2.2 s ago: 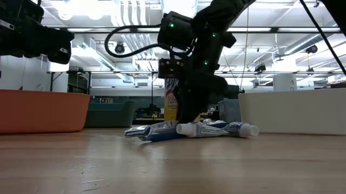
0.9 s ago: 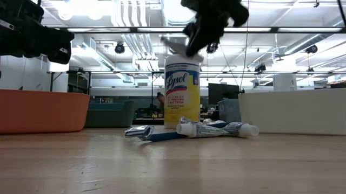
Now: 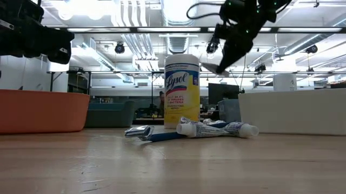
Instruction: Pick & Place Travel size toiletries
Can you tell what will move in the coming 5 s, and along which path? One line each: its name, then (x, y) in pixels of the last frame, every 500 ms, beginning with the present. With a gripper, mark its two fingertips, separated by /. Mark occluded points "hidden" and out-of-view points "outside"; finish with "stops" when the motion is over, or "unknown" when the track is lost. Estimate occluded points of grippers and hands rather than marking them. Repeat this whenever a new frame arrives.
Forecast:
silver toothpaste tube: (215, 69) (225, 82) (233, 92) (235, 98) (235, 99) hidden hidden hidden hidden hidden hidden
robot's right gripper: (217, 74)/(217, 74) (226, 85)/(226, 85) (238, 99)/(239, 99) (236, 103)/(237, 104) (237, 104)/(237, 104) (237, 103)/(237, 104) (239, 104)/(239, 104) (238, 106)/(244, 106) (234, 93)/(240, 94) (230, 76)/(233, 77) (227, 71)/(228, 70)

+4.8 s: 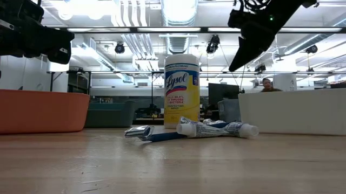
robot's right gripper: (230, 71)/(231, 71) (221, 78)/(221, 77) (223, 84)/(221, 82) (231, 89)/(224, 89) (243, 124)/(234, 121) (230, 122)/(231, 121) (229, 115)/(233, 114) (228, 133)/(232, 128) (228, 105)/(226, 99) (245, 107)/(235, 102) (246, 124)/(236, 118)

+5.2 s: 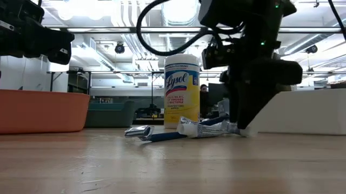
dark blue razor: (219, 121) (219, 122) (220, 123) (223, 123) (226, 122) stops
white plastic bin: (294, 112) (294, 112) (294, 112) (297, 112) (300, 112) stops
robot's right gripper: (241, 127)/(233, 122) (231, 128)/(227, 126) (226, 119)/(227, 117) (231, 126)/(233, 123) (242, 134)/(241, 130) (241, 134)/(236, 130) (241, 134)/(237, 131) (238, 132)/(236, 130) (236, 130)/(232, 126) (236, 125)/(231, 122) (232, 124)/(228, 121)

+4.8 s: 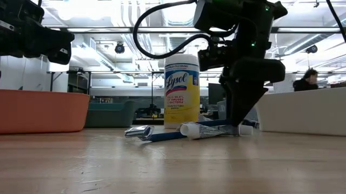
dark blue razor: (227, 122) (226, 119) (225, 116) (223, 100) (218, 92) (216, 90) (216, 86) (228, 74) (247, 60) (265, 46) (279, 47)
robot's right gripper: (234, 125)/(230, 121) (229, 125)/(228, 123) (227, 120)/(227, 120) (225, 99)/(225, 99) (220, 93)/(220, 93) (218, 91)/(217, 91) (219, 90)/(219, 90) (230, 72)/(230, 72) (252, 48)/(251, 49) (268, 44)/(268, 45) (281, 49)/(281, 49)

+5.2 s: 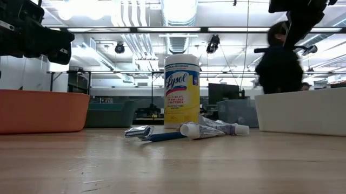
dark blue razor: (284, 49) (295, 58) (300, 66) (304, 75) hidden hidden hidden hidden hidden hidden hidden
robot's right gripper: (285, 50)/(285, 51) (292, 60)/(292, 60) (301, 73)/(300, 73) (305, 79)/(304, 79) (304, 78)/(304, 79) (303, 77)/(303, 80) (296, 74)/(295, 78) (261, 53)/(261, 60) (244, 49)/(243, 55) (230, 69)/(227, 73) (213, 87)/(209, 92)

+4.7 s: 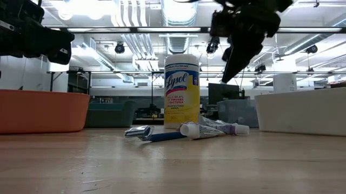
blue razor with silver head: (157, 134) (157, 134) (157, 134) (157, 134) (157, 134) (157, 134) (157, 135) (157, 135) (157, 135) (148, 134) (138, 133)
robot's right gripper: (227, 78)/(224, 82) (206, 96)/(202, 101) (203, 105)/(200, 108) (203, 119)/(201, 120) (204, 139)/(201, 138) (196, 129)/(192, 129) (170, 106)/(162, 107) (160, 99)/(149, 97) (177, 123)/(166, 119) (182, 135)/(173, 132) (183, 140)/(176, 137)

